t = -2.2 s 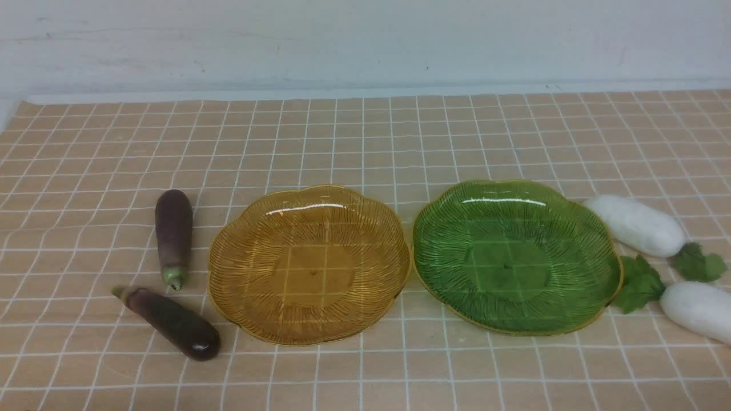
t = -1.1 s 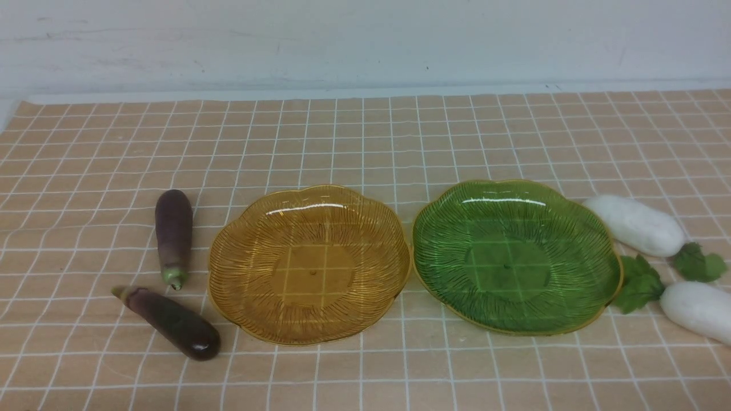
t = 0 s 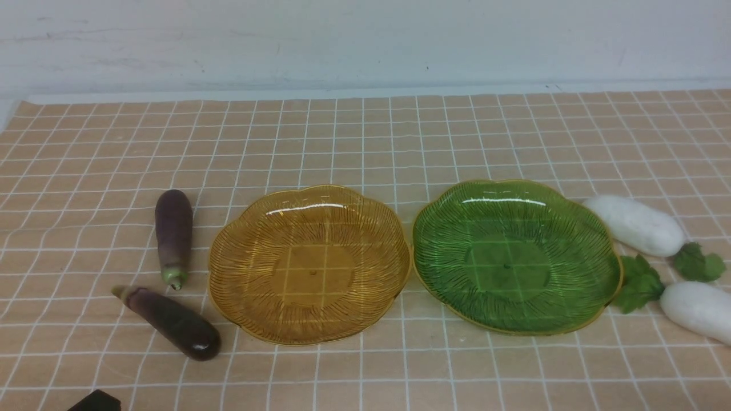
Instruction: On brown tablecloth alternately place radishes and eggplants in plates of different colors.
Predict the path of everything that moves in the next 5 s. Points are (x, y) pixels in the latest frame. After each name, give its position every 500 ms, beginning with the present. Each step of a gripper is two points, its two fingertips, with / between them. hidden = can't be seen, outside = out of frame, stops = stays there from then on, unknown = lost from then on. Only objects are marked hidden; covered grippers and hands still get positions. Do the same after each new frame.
smooth white radish with leaves: (691, 308) (691, 308) (691, 308) (697, 290) (711, 245) (695, 215) (559, 248) (504, 263) stops
ridged white radish with leaves: (644, 231) (644, 231) (644, 231) (644, 231) (644, 231) (644, 231) (644, 231) (644, 231) (644, 231) (646, 230) (605, 228)
robot's left gripper: (102, 405)/(102, 405) (74, 338)/(74, 338) (152, 399)/(169, 395) (140, 399)/(175, 393) (139, 393)/(174, 387) (139, 392)/(173, 386) (139, 391)/(173, 385) (138, 390)/(173, 385) (138, 384)/(172, 379) (137, 382)/(172, 376) (137, 378)/(171, 372)
robot's right gripper: outside outside outside (699, 305)/outside (702, 339)/outside (666, 214)/(714, 208) (492, 255)/(528, 240) (596, 197)/(615, 192) (664, 191)/(679, 184) (625, 246)/(669, 224) (626, 164)/(670, 162)

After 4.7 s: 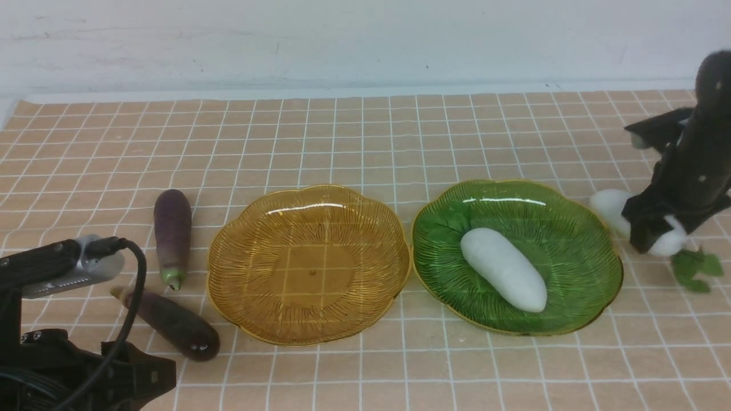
ridged white radish with leaves: (648, 229) (576, 226) (550, 238) (543, 251) (537, 253) stops
dark glossy eggplant: (171, 323) (171, 323) (171, 323) (171, 323) (162, 330) (190, 314) (247, 280) (294, 253) stops
purple eggplant with green stem: (172, 236) (172, 236) (172, 236) (172, 236) (172, 236) (172, 236) (172, 236) (174, 232) (181, 210) (231, 187) (338, 247)
robot's left gripper: (137, 380)/(171, 374) (137, 379)/(171, 372) (97, 338)/(149, 329) (97, 327)/(151, 294) (143, 332)/(173, 310) (216, 232)/(236, 225) (257, 230)/(298, 222) (143, 215)/(169, 210) (159, 239)/(199, 229) (256, 198)/(277, 191) (325, 236)/(362, 229)
robot's right gripper: (633, 251)/(668, 236) (571, 181)/(612, 181) (527, 239)/(583, 230) (539, 191)/(587, 189) (550, 202)/(596, 196) (549, 202)/(595, 196) (548, 202)/(595, 196) (550, 202)/(596, 196) (550, 202)/(596, 196) (562, 204)/(598, 199) (713, 248)/(713, 248)

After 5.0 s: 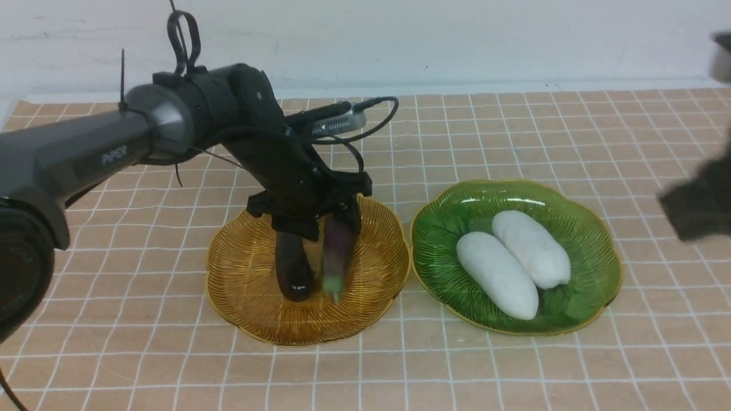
purple eggplant with green stem: (338, 247) (332, 263) (327, 266) stops
robot's left gripper: (325, 236)/(362, 229) (335, 213)/(341, 212) (339, 197)/(339, 197) (333, 183)/(333, 183) (289, 131)/(289, 131) (128, 34)/(128, 34) (51, 356)/(51, 356) (108, 380)/(108, 380) (83, 392)/(83, 392) outside outside
robot's right gripper: (713, 248)/(713, 248) outside outside outside outside outside stops

